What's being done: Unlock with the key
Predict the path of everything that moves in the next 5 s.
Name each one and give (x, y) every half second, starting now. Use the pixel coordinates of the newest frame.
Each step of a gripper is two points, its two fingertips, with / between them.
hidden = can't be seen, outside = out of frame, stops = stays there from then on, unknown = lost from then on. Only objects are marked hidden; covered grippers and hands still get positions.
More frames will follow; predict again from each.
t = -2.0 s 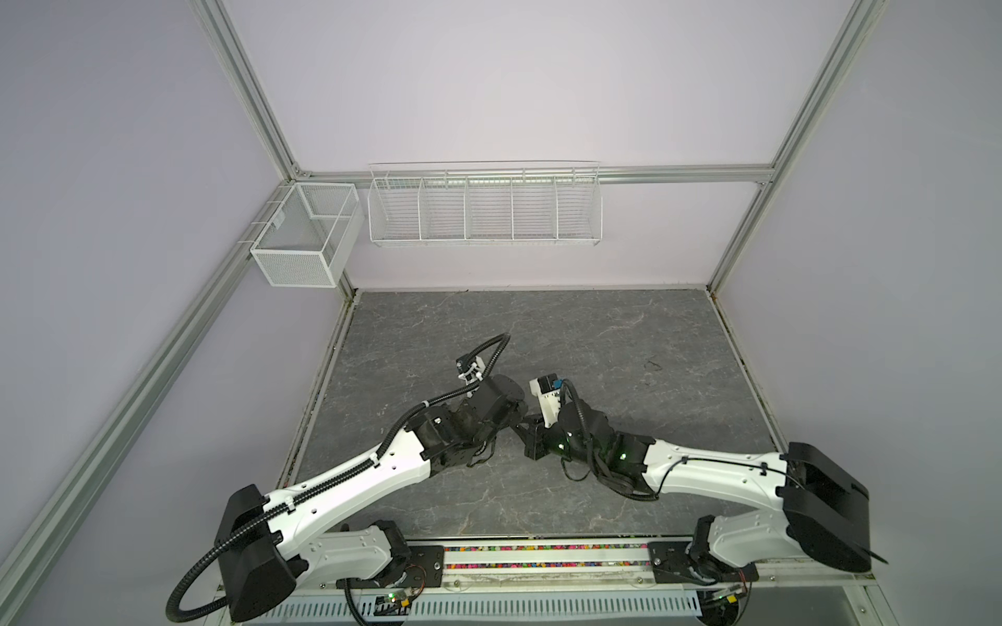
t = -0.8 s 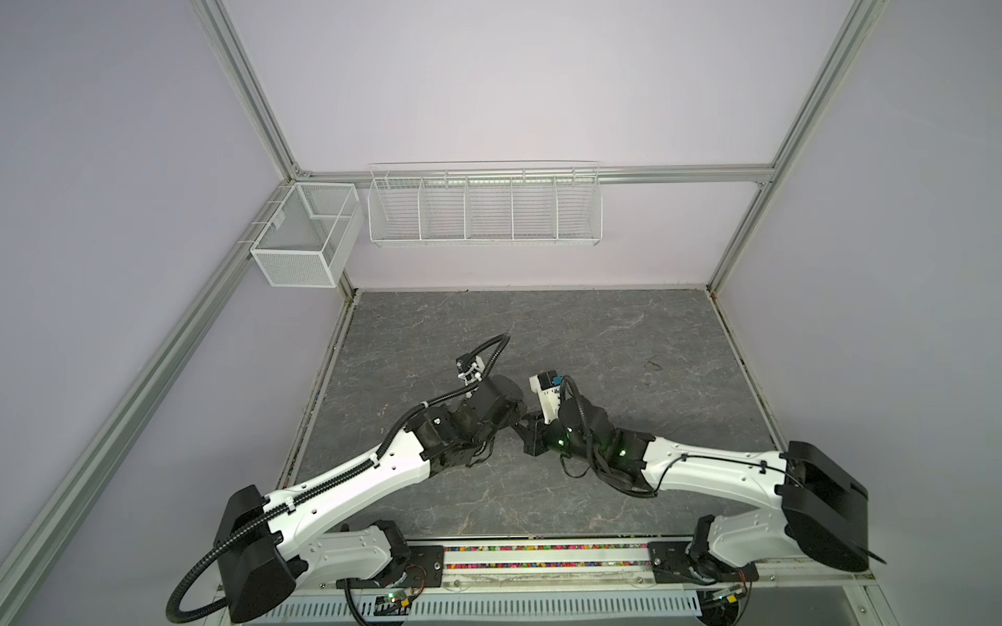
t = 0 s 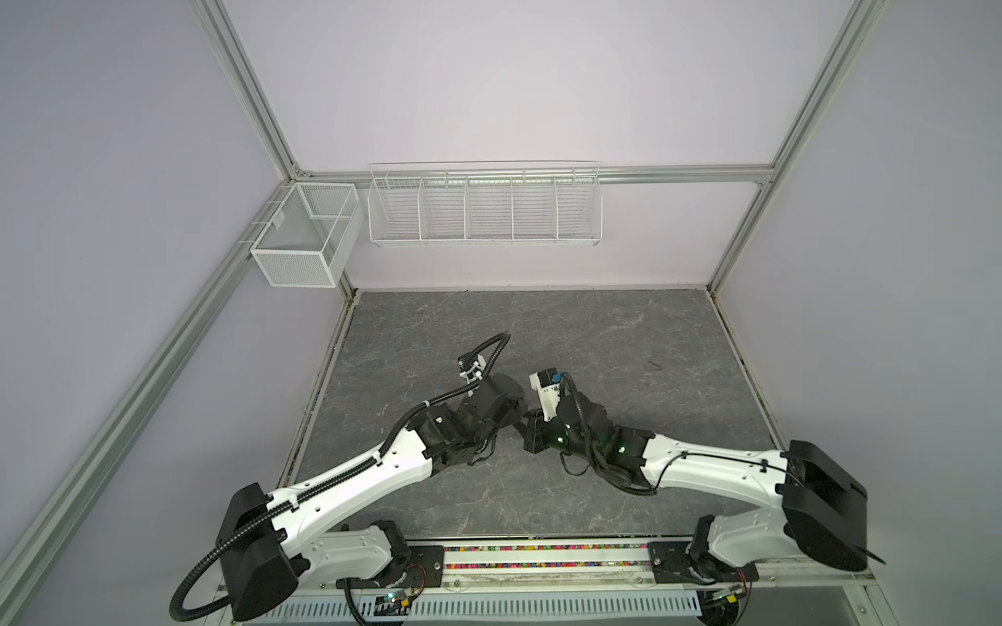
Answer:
robot's left gripper: (502, 399)/(513, 394) (500, 399)/(512, 395) (499, 399)/(510, 395) (497, 401)/(509, 396) (493, 403)/(505, 398) (487, 397)/(498, 391) stops

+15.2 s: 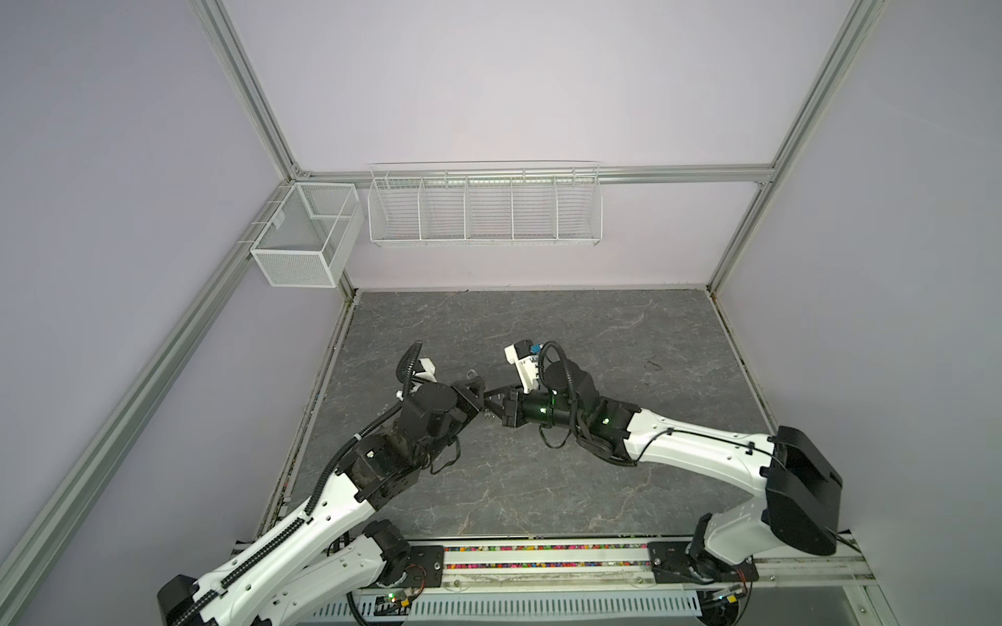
small black padlock: (474, 383) (478, 376) (478, 373) (480, 375) (487, 396) (502, 408) (505, 407) (506, 406) (507, 405) (509, 404) (523, 403)
robot's left gripper: (474, 390)/(482, 382) (479, 379)/(485, 372) (481, 376)/(487, 369) (474, 375)/(483, 370) (481, 403)/(492, 405) (499, 406)/(510, 411) (501, 405)/(512, 411) (500, 406)/(511, 413) (498, 405)/(509, 411) (499, 405)/(510, 411) (515, 400)/(526, 403)
robot's right gripper: (479, 398)/(480, 398) (482, 387)/(483, 387) (484, 386)/(485, 385) (494, 397)/(506, 391) (516, 384)/(542, 371) (509, 392)/(535, 375) (507, 386)/(535, 368) (510, 385)/(537, 366) (515, 387)/(542, 369) (528, 391)/(554, 375) (566, 387)/(596, 378)

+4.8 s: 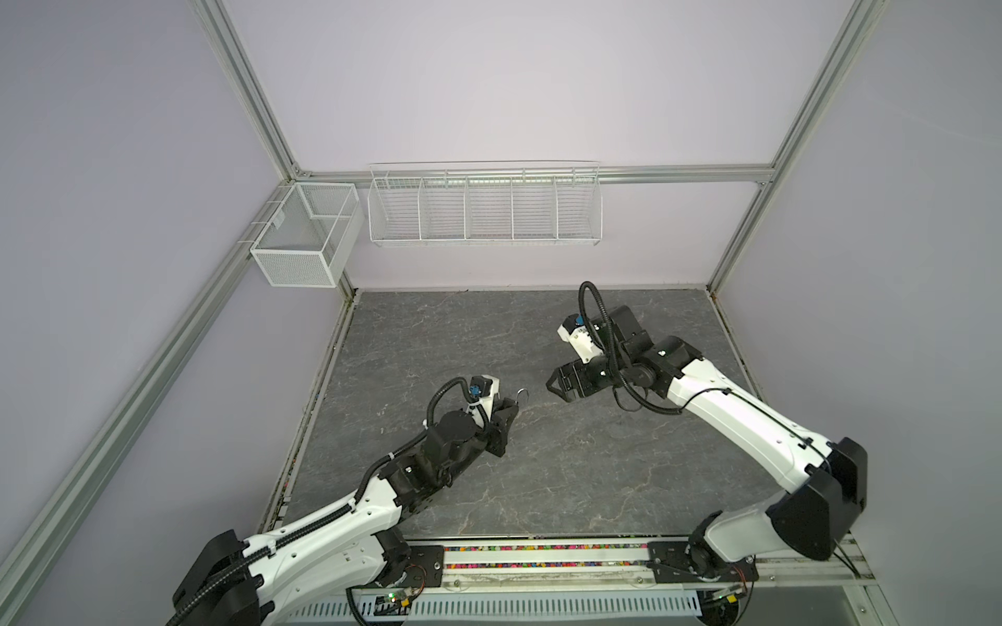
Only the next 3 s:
small black padlock: (514, 402) (537, 404) hidden hidden hidden (540, 418) (540, 418)
robot's left gripper: (505, 403)/(515, 408) (527, 409)/(538, 411) (538, 414)/(549, 414) (535, 420)/(546, 421) (524, 419)/(552, 419) (444, 351)/(485, 338) (347, 395)/(387, 377)
robot's right gripper: (548, 387)/(576, 374) (584, 392)/(616, 389) (595, 391)/(628, 394) (605, 391)/(638, 398) (609, 388)/(642, 394) (661, 366)/(698, 378) (664, 371)/(700, 377)

